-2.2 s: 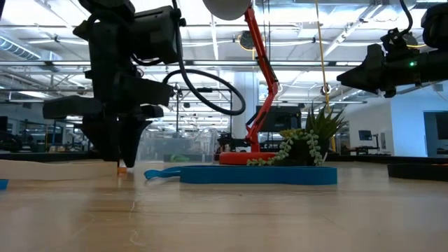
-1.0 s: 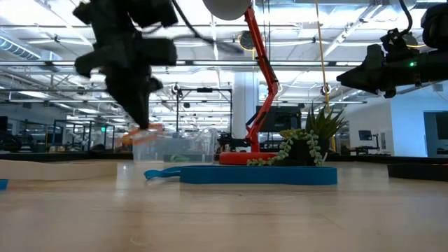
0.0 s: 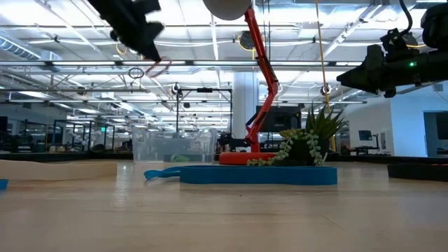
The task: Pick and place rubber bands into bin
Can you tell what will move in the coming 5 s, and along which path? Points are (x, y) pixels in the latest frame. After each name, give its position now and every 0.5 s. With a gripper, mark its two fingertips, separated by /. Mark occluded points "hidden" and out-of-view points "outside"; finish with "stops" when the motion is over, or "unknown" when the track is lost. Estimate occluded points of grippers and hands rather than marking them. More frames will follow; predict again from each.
orange rubber band: (158, 68) (165, 110) (169, 148) (169, 151) (171, 153) stops
robot's left gripper: (160, 62)/(160, 62) (164, 113)/(164, 113) (169, 140)/(169, 140) (172, 138)/(174, 139) (171, 136)/(175, 140) (165, 106)/(169, 109) (147, 60)/(147, 53) (124, 81)/(121, 75) (104, 123)/(99, 121) (101, 149)/(94, 150) (87, 172)/(80, 173)

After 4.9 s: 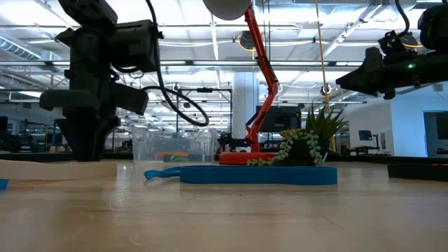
green rubber band: hidden hidden (99, 155) (136, 73) (150, 46) (157, 79) (164, 112) (170, 146) (172, 150) (174, 154) (175, 155)
robot's left gripper: (83, 171)/(76, 173) (91, 173)/(88, 173) (108, 146)/(108, 146) (141, 65)/(141, 65) (153, 38)/(153, 38) (165, 80)/(165, 80) (174, 110)/(174, 110) (171, 141)/(171, 141) (170, 142)/(171, 142) (169, 142)/(174, 143) (179, 89)/(184, 88)

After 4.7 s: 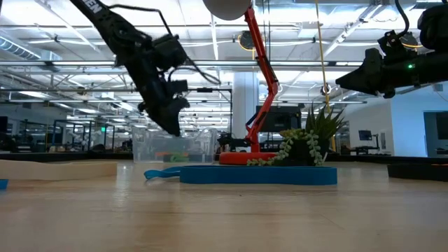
orange rubber band: hidden hidden hidden hidden hidden hidden hidden (56, 157) (82, 105) (123, 32) (159, 53)
robot's left gripper: (173, 133)/(179, 134) (177, 60)/(181, 55) (125, 81)/(126, 74) (66, 125)/(70, 122) (52, 147)/(54, 149) (41, 165)/(39, 168) (37, 171)/(34, 174) (42, 169)/(42, 169) (93, 106)/(93, 106) (137, 21)/(137, 21) (160, 48)/(160, 48)

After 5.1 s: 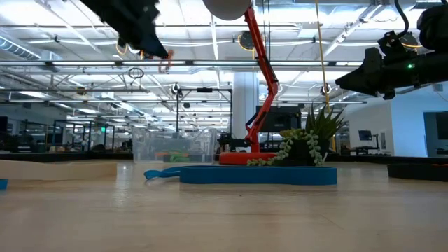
orange rubber band: (166, 62) (175, 122) (176, 141) (175, 148) stops
robot's left gripper: (168, 58)/(168, 57) (176, 121)/(177, 121) (172, 137)/(172, 137) (173, 135)/(175, 136) (171, 121)/(176, 124) (146, 79)/(147, 73) (140, 68)/(137, 58) (123, 109)/(119, 102) (108, 147)/(103, 146) (99, 164)/(93, 166) (113, 161)/(113, 161)

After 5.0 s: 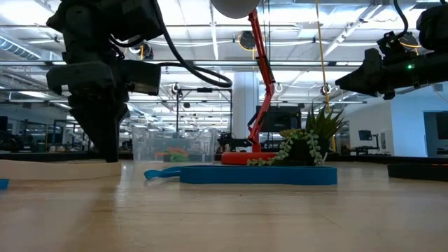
wide beige rubber band: (57, 170) (58, 170) (57, 171) (57, 171) (57, 171) (57, 171) (60, 171) (106, 95) (133, 29) (167, 46) (173, 111)
robot's left gripper: (113, 161)/(113, 161) (115, 161)/(114, 161) (111, 161)/(110, 161) (114, 161)/(110, 161) (103, 171)/(98, 172) (104, 174)/(101, 175) (116, 171)/(116, 171) (150, 113)/(150, 113) (147, 17)/(147, 16) (158, 27)/(158, 26) (174, 88)/(175, 88)

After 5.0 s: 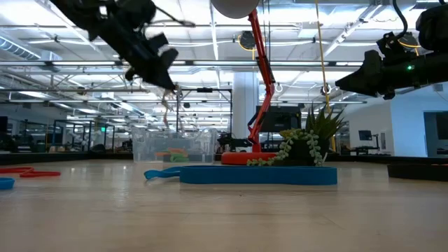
wide beige rubber band: (173, 111) (174, 138) (176, 150) (177, 152) stops
robot's left gripper: (174, 88)/(175, 88) (172, 135)/(173, 135) (175, 145)/(177, 145) (177, 143)/(182, 143) (181, 113)/(191, 110) (188, 54)/(190, 40) (172, 96)/(172, 87) (181, 148)/(182, 146) (179, 172)/(179, 173) stops

